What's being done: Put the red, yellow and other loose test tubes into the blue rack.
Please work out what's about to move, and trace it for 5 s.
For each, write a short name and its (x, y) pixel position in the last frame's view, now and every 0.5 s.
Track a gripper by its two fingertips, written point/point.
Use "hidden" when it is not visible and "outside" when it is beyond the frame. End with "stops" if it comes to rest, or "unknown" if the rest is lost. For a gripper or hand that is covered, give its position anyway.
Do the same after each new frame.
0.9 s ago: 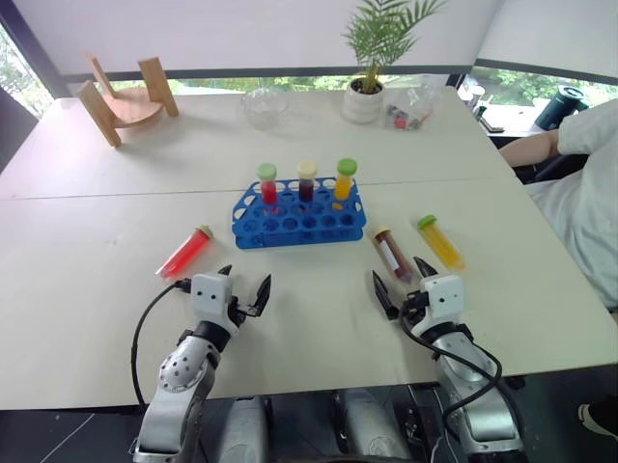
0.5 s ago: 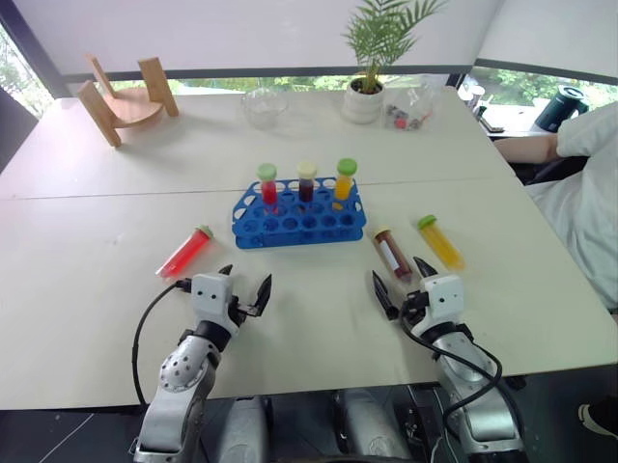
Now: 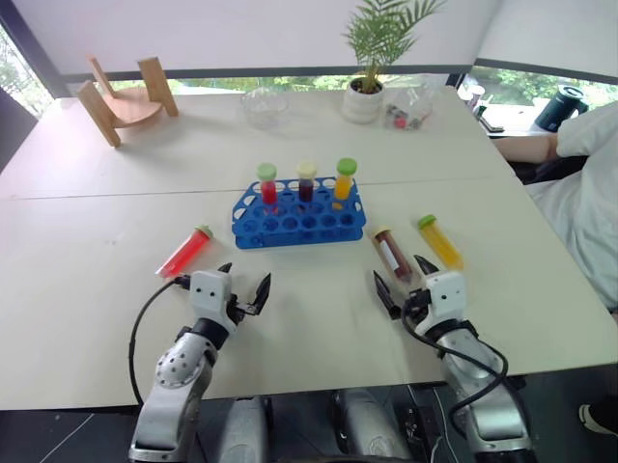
yellow test tube with green cap: (441, 243) (441, 243) (440, 240) (388, 190) (346, 184) (338, 188) (341, 190) (338, 189) (345, 206) stops
brown test tube with cream cap and white label: (393, 255) (393, 255) (393, 255) (393, 255) (388, 255) hidden hidden hidden hidden (388, 254) (381, 262)
left gripper: (232, 262)/(270, 273) (237, 238)/(264, 273) (236, 233)/(260, 272) (229, 226)/(255, 264) (232, 220)/(260, 256) (234, 219)/(262, 255) (236, 220)/(264, 256) (237, 215)/(264, 253) (239, 219)/(266, 255) (248, 223)/(275, 258) (244, 226)/(273, 260)
right gripper: (374, 270)/(414, 255) (416, 225)/(454, 207) (423, 239)/(443, 226) (374, 191)/(394, 180) (333, 181)/(356, 175) (326, 182)/(350, 179) (329, 185)/(352, 181) (326, 186)/(350, 182) (322, 217)/(358, 202) (356, 253)/(383, 232) (362, 266)/(377, 248)

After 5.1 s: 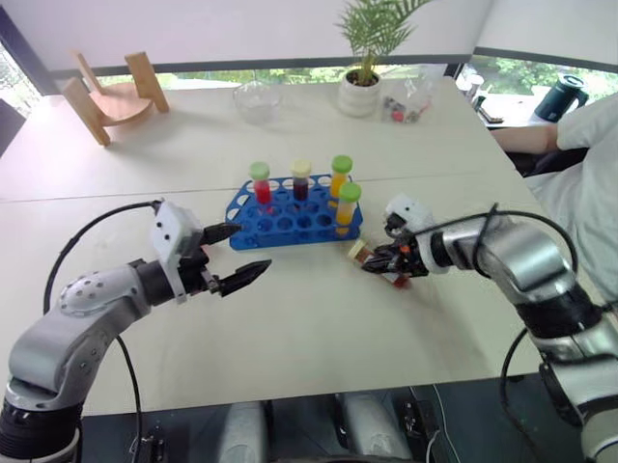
brown test tube with cream cap and white label: (380, 264) (303, 199) (301, 198) (301, 199) (303, 210) (302, 211) (308, 211) stops
red test tube with green cap: hidden (176, 256) (176, 256) (176, 256) (175, 256) (175, 255) (181, 254) (214, 199) (264, 193) (273, 197) (269, 213)
left gripper: (242, 227)/(271, 260) (237, 220)/(266, 257) (232, 222)/(261, 259) (228, 224)/(258, 260) (214, 221)/(244, 254) (172, 217)/(202, 240) (187, 234)/(206, 246) (218, 179)/(232, 186) (255, 170)/(277, 175) (266, 176)/(287, 180) (249, 188)/(279, 215)
right gripper: (361, 267)/(374, 251) (288, 190)/(313, 182) (286, 186)/(309, 179) (283, 189)/(308, 181) (285, 225)/(316, 201) (314, 274)/(322, 219) (323, 276)/(325, 215) (329, 262)/(338, 203) (327, 248)/(343, 191) (326, 244)/(344, 187) (329, 251)/(349, 196)

